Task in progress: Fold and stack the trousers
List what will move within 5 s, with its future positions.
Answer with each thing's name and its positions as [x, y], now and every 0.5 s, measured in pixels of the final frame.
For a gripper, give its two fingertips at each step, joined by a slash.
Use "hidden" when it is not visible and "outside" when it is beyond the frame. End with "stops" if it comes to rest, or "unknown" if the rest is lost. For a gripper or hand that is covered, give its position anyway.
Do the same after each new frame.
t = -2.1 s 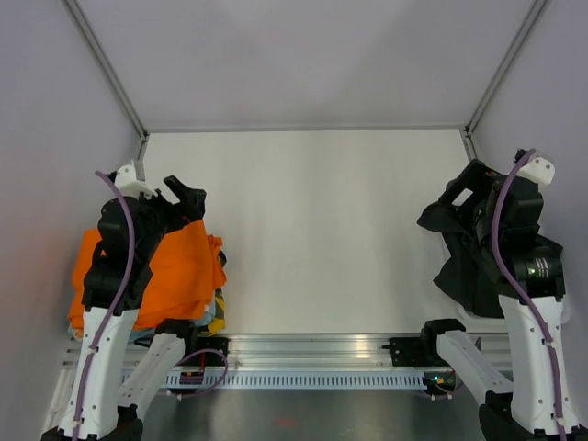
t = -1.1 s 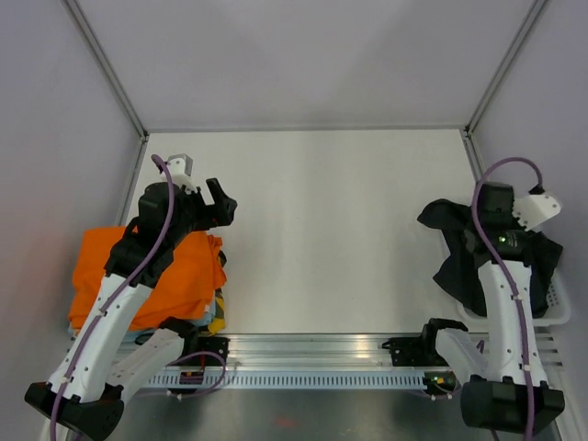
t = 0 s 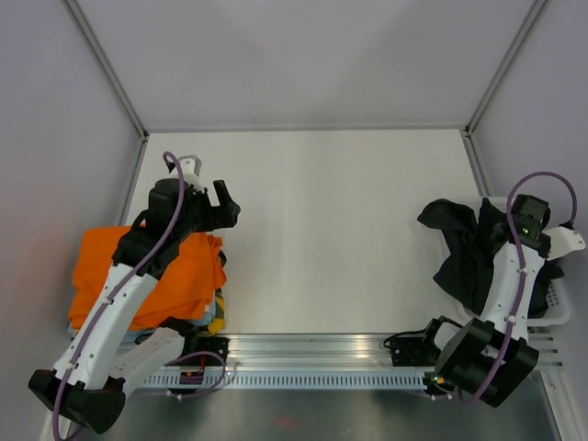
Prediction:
black trousers: [489, 255] [486, 252] [470, 217] [403, 180] [277, 210] [341, 203] [355, 203] [365, 204] [366, 211] [371, 208] [365, 207]
white plastic basket: [502, 261] [499, 258] [495, 252] stops
robot's left gripper: [206, 210]/[238, 207] [208, 213]/[240, 210] [208, 213]/[239, 209] [208, 210]/[238, 204] [182, 203]/[215, 195] [223, 214]/[252, 213] [256, 212]/[282, 209] [259, 215]/[284, 212] [274, 231]/[300, 231] [308, 219]/[331, 224] [340, 213]/[351, 216]
robot's right gripper: [505, 253]/[519, 284] [494, 273]/[496, 278] [519, 196]/[519, 196] [405, 87]/[405, 87] [301, 153]/[301, 153] [394, 157]/[394, 157] [379, 171]/[379, 171] [346, 157]/[346, 157] [352, 173]/[352, 173] [376, 165]/[376, 165] [376, 171]/[376, 171]

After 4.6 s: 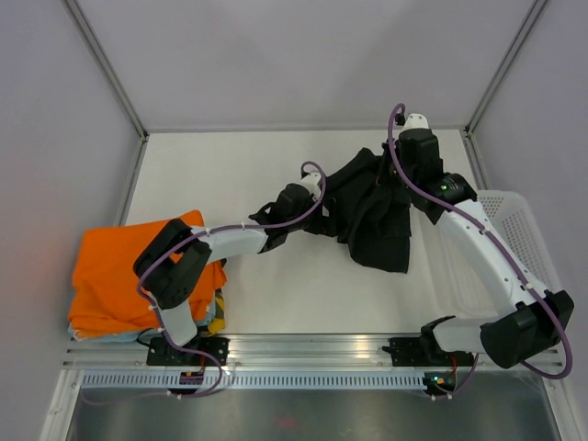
black trousers: [372, 209] [363, 206] [353, 202] [344, 203] [334, 207] [326, 210] [327, 210] [328, 209] [327, 200] [328, 192] [324, 175]
robot's left gripper: [323, 218]/[346, 224] [347, 211]/[347, 211] [298, 159]/[298, 159] [252, 183]/[257, 185] [215, 193]/[245, 188] [225, 209]/[252, 201] [243, 227]/[261, 224] [236, 212]/[236, 212] [192, 166]/[192, 166] [177, 156]/[177, 156] [188, 104]/[188, 104]
robot's right gripper: [376, 168]/[376, 168] [378, 172]/[378, 172] [371, 174]/[371, 174] [334, 188]/[361, 191] [373, 172]/[401, 182] [369, 192]/[395, 204] [377, 199]/[402, 212] [380, 204]/[400, 216] [376, 207]/[385, 212] [377, 162]/[377, 162] [364, 96]/[364, 96]

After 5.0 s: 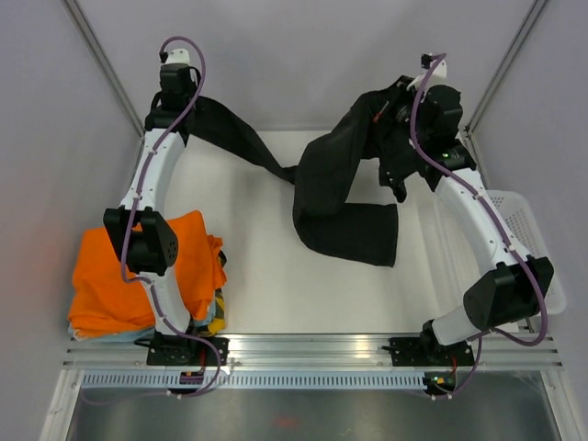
black trousers: [323, 174] [316, 188] [309, 199] [307, 200] [308, 197] [309, 195] [311, 195] [311, 195] [310, 194] [297, 188] [279, 180]
robot's left gripper: [188, 104]/[188, 104] [147, 147]/[147, 147] [158, 155]/[168, 151] [222, 174]/[253, 173] [267, 225]/[295, 230] [280, 244]/[307, 247] [275, 233]/[302, 241] [274, 243]/[298, 251] [285, 238]/[296, 241] [251, 162]/[251, 162] [239, 163]/[239, 163]
robot's right gripper: [364, 96]/[364, 96] [371, 117]/[371, 117] [327, 197]/[327, 197] [338, 201]/[338, 201] [363, 165]/[363, 165] [374, 155]/[374, 155] [379, 148]/[379, 148] [381, 144]/[381, 144] [373, 157]/[373, 157] [392, 146]/[392, 146] [387, 159]/[387, 159]

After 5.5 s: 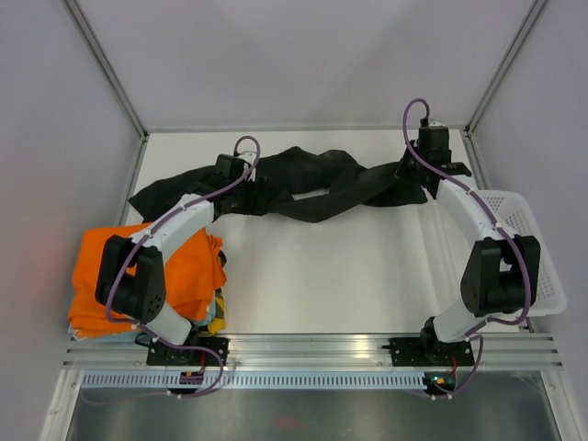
black trousers: [287, 183] [285, 184] [284, 185] [283, 185] [282, 180] [282, 184] [285, 193] [286, 196] stops
robot's left gripper: [245, 206]/[266, 209] [226, 209]/[246, 193] [220, 210]/[233, 190] [221, 194]/[226, 185] [179, 141]/[179, 141] [146, 150]/[146, 150] [148, 182]/[148, 182] [150, 182]/[150, 182] [153, 182]/[153, 182] stops
robot's right gripper: [397, 172]/[397, 172] [398, 176]/[398, 176] [397, 177]/[397, 177] [397, 178]/[397, 178] [398, 176]/[398, 176] [373, 183]/[373, 183] [345, 211]/[345, 211] [361, 201]/[387, 213] [388, 224]/[407, 245] [393, 202]/[407, 225] [400, 209]/[415, 232]

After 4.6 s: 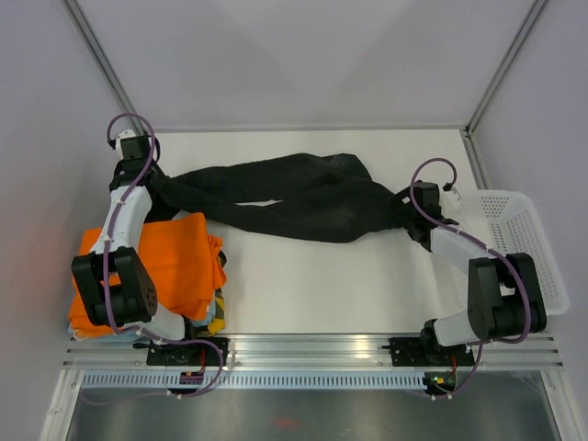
black trousers: [287, 198] [287, 198] [287, 198] [282, 192] [290, 170] [299, 191] [296, 197] [286, 197] [285, 199] [293, 190] [301, 180]
robot's left gripper: [155, 182]/[155, 182] [156, 180]/[156, 180] [156, 182]/[156, 182] [155, 180]/[155, 180] [103, 110]/[103, 110] [95, 135]/[95, 135] [146, 175]/[146, 175] [142, 167]/[142, 167] [146, 173]/[146, 173] [174, 149]/[174, 149] [178, 124]/[178, 124]
robot's right gripper: [392, 200]/[407, 223] [400, 213]/[416, 236] [394, 219]/[405, 233] [401, 198]/[401, 198] [431, 108]/[431, 108] [424, 130]/[424, 130] [383, 144]/[383, 144] [392, 143]/[392, 143] [388, 167]/[388, 167] [394, 144]/[394, 144] [383, 128]/[384, 130]

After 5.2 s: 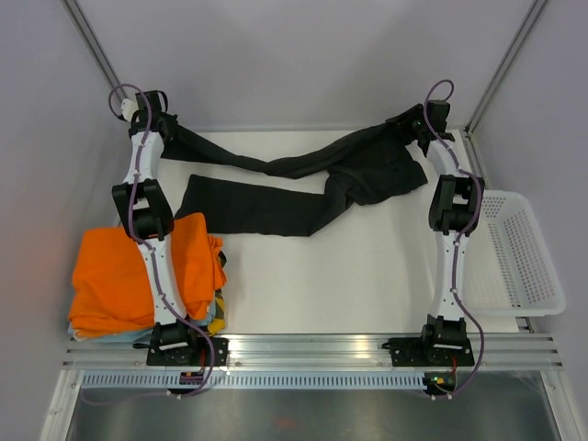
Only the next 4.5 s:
black trousers: [302, 177] [301, 177] [299, 178] [297, 190] [294, 207] [294, 207] [294, 207] [294, 208] [291, 203] [292, 201]
robot's left gripper: [175, 126]/[175, 126] [174, 125]/[174, 125] [169, 124]/[169, 124] [160, 133]/[160, 133] [156, 143]/[156, 143] [162, 143]/[162, 143] [165, 150]/[165, 150] [164, 160]/[164, 160] [141, 160]/[141, 160] [173, 179]/[173, 179]
robot's right gripper: [387, 122]/[392, 132] [395, 119]/[412, 132] [391, 162]/[407, 169] [388, 198]/[388, 198] [380, 148]/[405, 156] [329, 148]/[350, 161] [305, 168]/[323, 182] [319, 180]/[319, 180] [332, 163]/[332, 163] [332, 156]/[332, 156]

